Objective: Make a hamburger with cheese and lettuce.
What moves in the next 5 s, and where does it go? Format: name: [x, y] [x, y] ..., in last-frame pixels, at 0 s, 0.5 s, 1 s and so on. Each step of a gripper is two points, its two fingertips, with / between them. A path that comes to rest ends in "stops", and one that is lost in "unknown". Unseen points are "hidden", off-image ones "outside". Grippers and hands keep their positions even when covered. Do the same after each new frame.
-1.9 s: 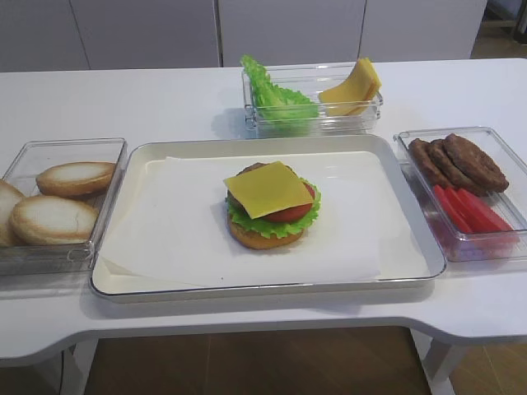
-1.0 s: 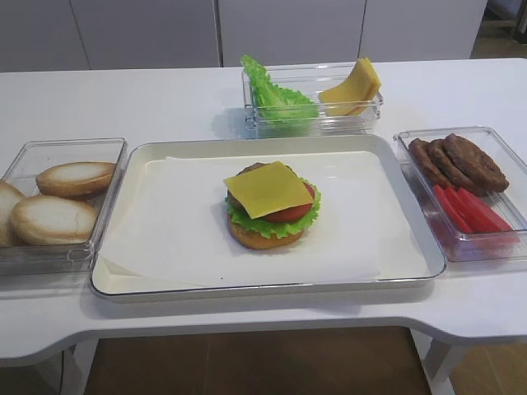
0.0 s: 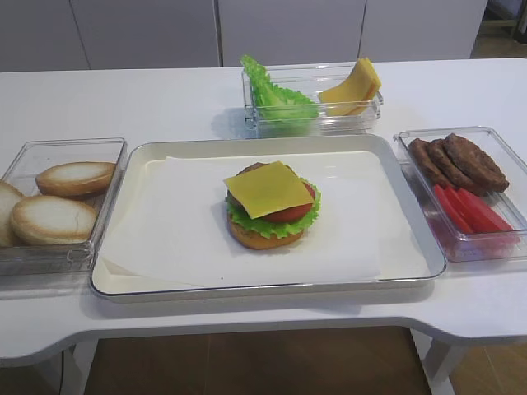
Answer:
sesame top bun: [2, 213] [2, 213] [2, 213] [2, 213] [2, 213] [2, 213] [2, 215] [2, 216] [3, 209] [3, 205] [0, 202]
robot's left gripper: outside outside outside/[1, 196] outside/[5, 204] outside/[16, 204] outside/[6, 209] outside outside outside outside outside

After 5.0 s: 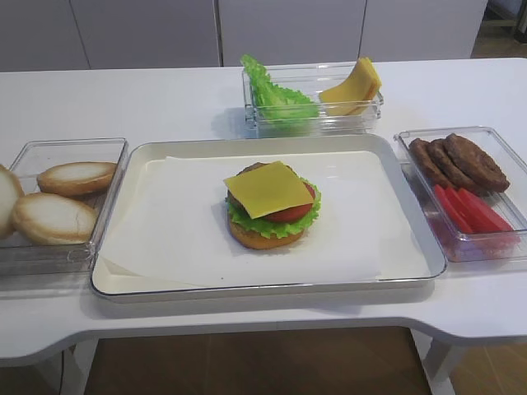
sesame top bun: [0, 202] [0, 200] [0, 197] [4, 179] [28, 165] [84, 148] [116, 137] hidden hidden [265, 151] [255, 151]
robot's left gripper: outside outside outside outside outside/[11, 147] [60, 131]/[77, 143] [151, 101]/[164, 118] [225, 81]/[234, 100] [270, 100]/[274, 120] [265, 114]/[266, 134] [262, 130]/[262, 148]

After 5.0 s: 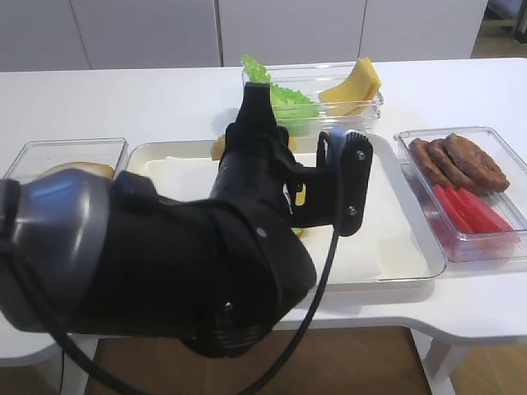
sesame top bun: [254, 151] [263, 161] [263, 164] [265, 168] [265, 168] [265, 168] [265, 170] [266, 176] [268, 181] [266, 179] [268, 183]
robot's left gripper: [263, 130]/[263, 149] [276, 144]/[275, 162] [273, 147]/[274, 165] [274, 150]/[275, 167] [274, 150]/[275, 167] [274, 150]/[275, 167] [274, 147]/[275, 170] [275, 141]/[276, 175] [288, 150]/[289, 186] [274, 130]/[280, 176] [273, 144]/[281, 191]

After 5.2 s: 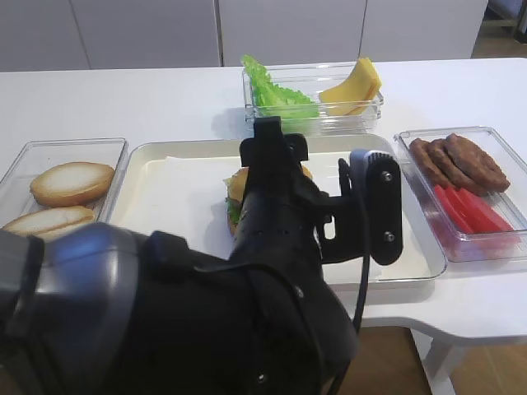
robot's left gripper: [280, 146]/[289, 198] [288, 146]/[300, 202] [285, 151]/[300, 206] [279, 138]/[304, 193] [263, 107]/[301, 162] [208, 93]/[259, 137] [150, 109]/[203, 140] [94, 150]/[146, 170] [40, 177]/[93, 185] outside/[26, 173] outside

